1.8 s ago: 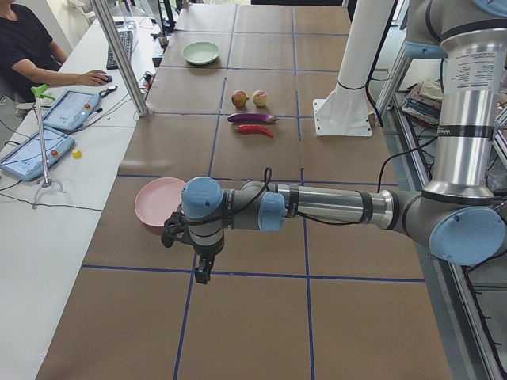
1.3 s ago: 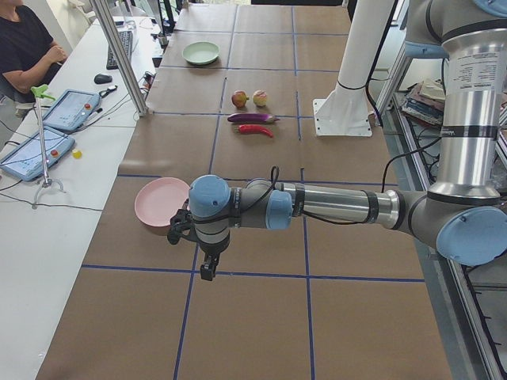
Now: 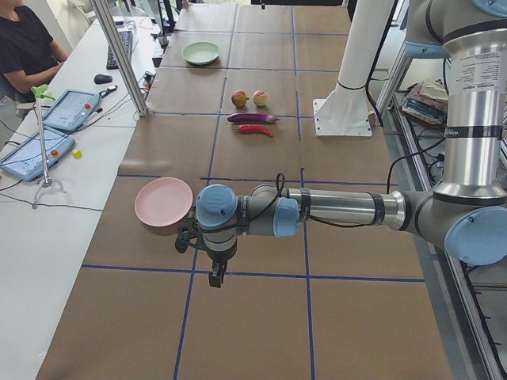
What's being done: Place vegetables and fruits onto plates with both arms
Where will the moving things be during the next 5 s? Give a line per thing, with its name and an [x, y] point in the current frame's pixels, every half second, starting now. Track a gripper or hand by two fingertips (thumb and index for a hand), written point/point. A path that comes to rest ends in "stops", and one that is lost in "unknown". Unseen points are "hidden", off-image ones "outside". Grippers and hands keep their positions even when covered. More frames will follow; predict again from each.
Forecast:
yellow-pink peach: [260, 98] [260, 98] [260, 98] [260, 98] [260, 98] [260, 98] [260, 98] [260, 98] [260, 98] [255, 81] [247, 65]
hand on the right: outside outside outside outside outside outside outside outside [4, 11]/[1, 4] [32, 39]/[32, 38] [55, 63]/[59, 67]
robot's right gripper: [262, 12]/[261, 6] [261, 14]/[259, 9] [253, 22]/[251, 17] [240, 44]/[241, 38] [248, 72]/[253, 67] [258, 91]/[263, 83] [256, 97]/[262, 88] [253, 101]/[260, 92] [254, 105]/[260, 95] [251, 96]/[256, 89] [240, 67]/[243, 59]

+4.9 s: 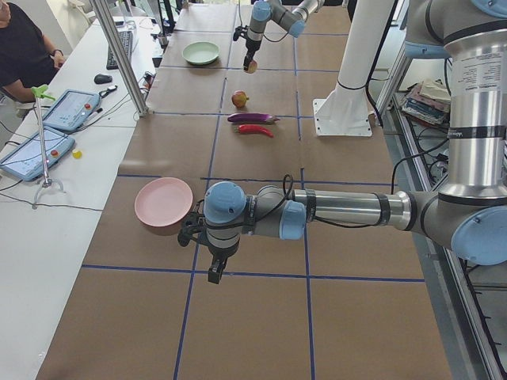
yellow-pink peach: [250, 66] [236, 61] [221, 56] [207, 50] stops
red-yellow pomegranate: [239, 99] [239, 99] [239, 99] [239, 99] [239, 99] [239, 99] [239, 99] [239, 99] [239, 99] [236, 95] [220, 76]
robot's left gripper: [217, 277]/[228, 249] [218, 272]/[228, 243] [219, 271]/[229, 243] [221, 272]/[230, 243] [223, 273]/[232, 244] [223, 272]/[232, 243] [224, 272]/[233, 243] [225, 272]/[235, 244] [227, 270]/[236, 242] stops
robot's right gripper: [245, 73]/[248, 65] [217, 55]/[220, 47] [204, 52]/[207, 44] [201, 53]/[205, 44] [213, 70]/[218, 63] [232, 91]/[237, 84] [242, 98]/[243, 88] [242, 104]/[242, 92] [238, 108]/[238, 96] [233, 103]/[233, 95] [213, 71]/[214, 62]

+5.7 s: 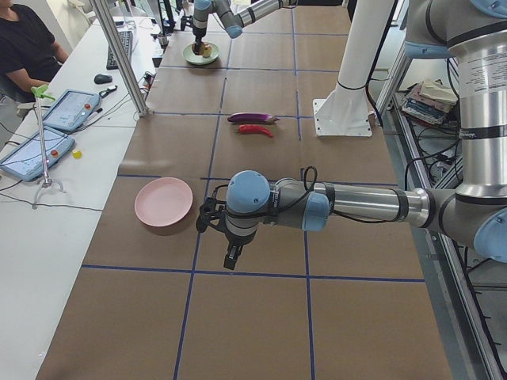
purple eggplant: [253, 118] [253, 118] [253, 118] [253, 118] [253, 118] [253, 118] [253, 118] [252, 118] [233, 123] [214, 129] [191, 144]
robot's left gripper: [231, 262]/[241, 234] [231, 262]/[241, 234] [226, 253]/[234, 225] [215, 210]/[220, 186] [222, 155]/[225, 136] [235, 124]/[235, 109] [243, 117]/[242, 104] [243, 123]/[243, 111] [244, 122]/[243, 115] [225, 113]/[224, 107] [178, 147]/[178, 141]
robot's right gripper: [196, 56]/[197, 48] [197, 57]/[199, 48] [194, 48]/[196, 38] [205, 34]/[207, 28] [221, 31]/[222, 27] [224, 33]/[225, 30] [225, 36]/[225, 32] stops

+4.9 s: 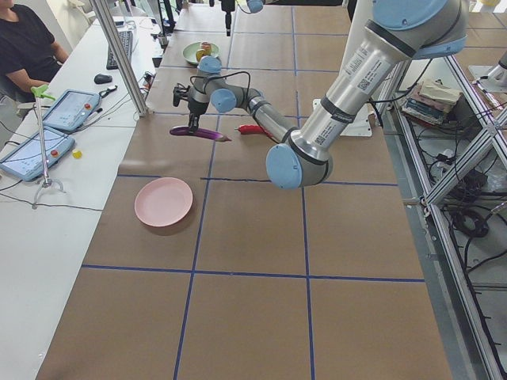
purple eggplant: [199, 133] [162, 183] [158, 192] [158, 195] [158, 198] stops
red chili pepper: [255, 130] [255, 130] [255, 130] [255, 130] [255, 130] [255, 130] [254, 129] [248, 125] [201, 140] [168, 176] [166, 189]
robot's left gripper: [189, 136]/[189, 130] [149, 188]/[149, 182] [145, 198]/[146, 184] [173, 164]/[174, 147] [227, 135]/[227, 121] [248, 132]/[249, 120] [247, 133]/[249, 121] [241, 126]/[242, 122] [195, 138]/[196, 134] [155, 183]/[155, 179] [159, 187]/[158, 183]

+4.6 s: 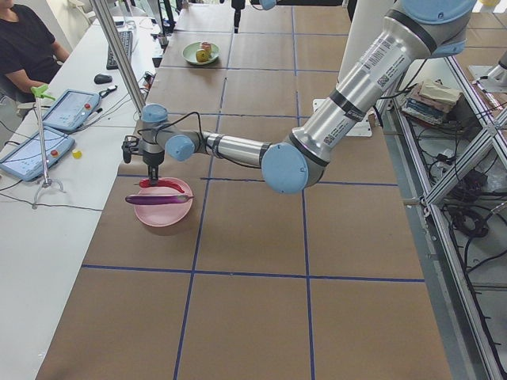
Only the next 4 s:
robot's left gripper: [153, 186]/[153, 181] [160, 188]/[159, 183] [149, 200]/[151, 183] [138, 234]/[148, 209] [157, 268]/[169, 239] [212, 269]/[219, 240] [231, 267]/[236, 239] [235, 264]/[240, 236] [230, 266]/[237, 238]
robot's right gripper: [235, 36]/[236, 30] [235, 36]/[236, 30] [235, 25]/[235, 19] [240, 8]/[239, 1] [251, 9]/[249, 3] [253, 9]/[252, 3] [259, 9]/[257, 3] [262, 10]/[260, 4] [262, 11]/[260, 5]

